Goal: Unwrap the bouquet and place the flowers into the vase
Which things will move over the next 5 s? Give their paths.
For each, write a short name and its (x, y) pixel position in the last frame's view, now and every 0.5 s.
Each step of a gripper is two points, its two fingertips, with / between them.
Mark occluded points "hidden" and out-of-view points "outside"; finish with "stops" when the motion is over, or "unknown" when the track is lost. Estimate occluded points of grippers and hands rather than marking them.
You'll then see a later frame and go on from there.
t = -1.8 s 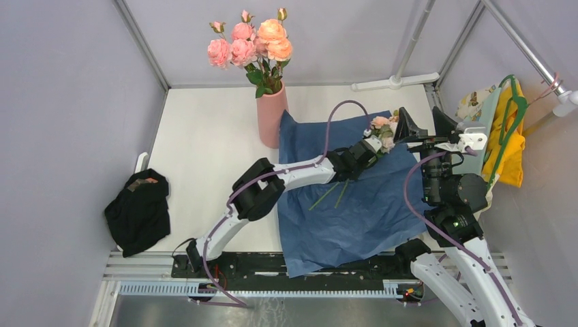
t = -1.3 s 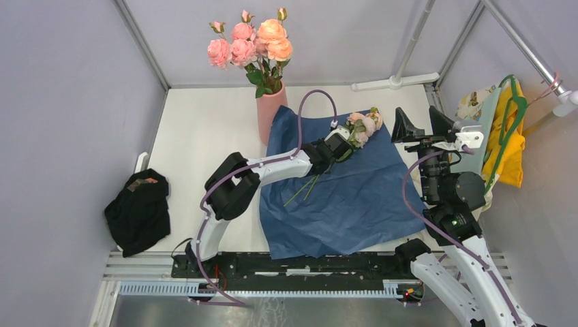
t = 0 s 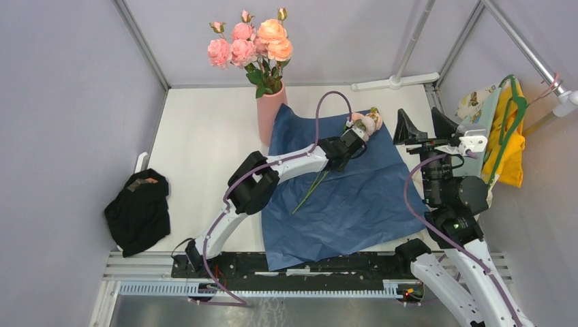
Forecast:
pale pink flower stem: (338, 156) (344, 142) (336, 117) (305, 77) (274, 36) (268, 31) (265, 43) (265, 57) (277, 74) (287, 83) (287, 83)
robot's left gripper: (334, 163)/(336, 164) (335, 159)/(336, 160) (339, 120)/(340, 121) (300, 54)/(302, 54) (267, 4)/(269, 4) (266, 11)/(267, 11) (273, 57)/(275, 57) (275, 76)/(276, 76) (275, 91)/(282, 91) (268, 95)/(281, 96) (258, 90)/(281, 91)
robot's right gripper: (400, 108)/(431, 106) (400, 108)/(430, 106) (400, 108)/(430, 107) (399, 108)/(429, 106) (395, 109)/(426, 106) (391, 111)/(421, 106) (389, 111)/(419, 105) (386, 112)/(416, 106) (380, 112)/(409, 105) (373, 112)/(402, 105) (355, 115)/(381, 108)

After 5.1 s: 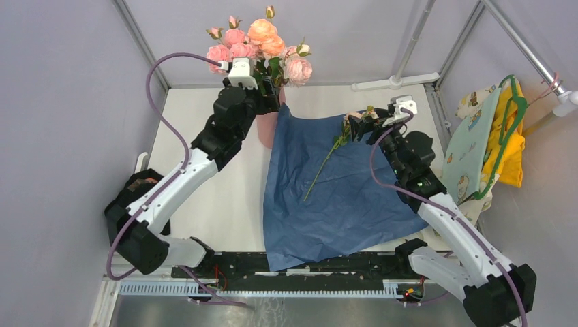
peach flower stem: (341, 149) (341, 149) (341, 149) (341, 149) (341, 146) (340, 142) (340, 137) (321, 104) (302, 69) (281, 41) (265, 34)
robot's left gripper: (254, 88)/(277, 88) (247, 98)/(271, 96) (245, 118)/(269, 117) (226, 121)/(251, 118) (226, 122)/(250, 119) (226, 122)/(251, 119) (225, 122)/(250, 119) (222, 122)/(247, 119) (210, 125)/(234, 120) (197, 130)/(221, 122) (191, 131)/(215, 122)
robot's right gripper: (350, 115)/(375, 108) (337, 127)/(358, 126) (333, 130)/(350, 133) (334, 131)/(348, 134) (337, 133)/(351, 137) (342, 130)/(346, 131) (338, 121)/(339, 121) (331, 86)/(331, 86) (305, 65)/(305, 64) (273, 34)/(273, 33) (263, 15)/(264, 14)

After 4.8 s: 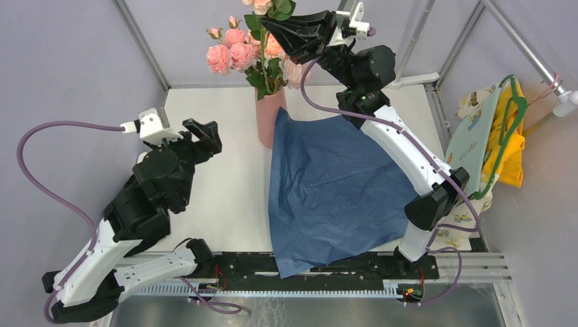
peach flower stem: (266, 32) (262, 38) (258, 47) (260, 57) (262, 68) (264, 75) (267, 79) (269, 82) stops
robot's right gripper: (263, 16)/(264, 15) (258, 20)/(258, 19) (256, 34)/(256, 34) (256, 59)/(257, 59) (259, 72)/(259, 72) (260, 79)/(261, 79) (260, 89)/(265, 83) (260, 98)/(269, 88) (263, 104)/(280, 84) (289, 122)/(310, 104) (345, 120)/(375, 114)

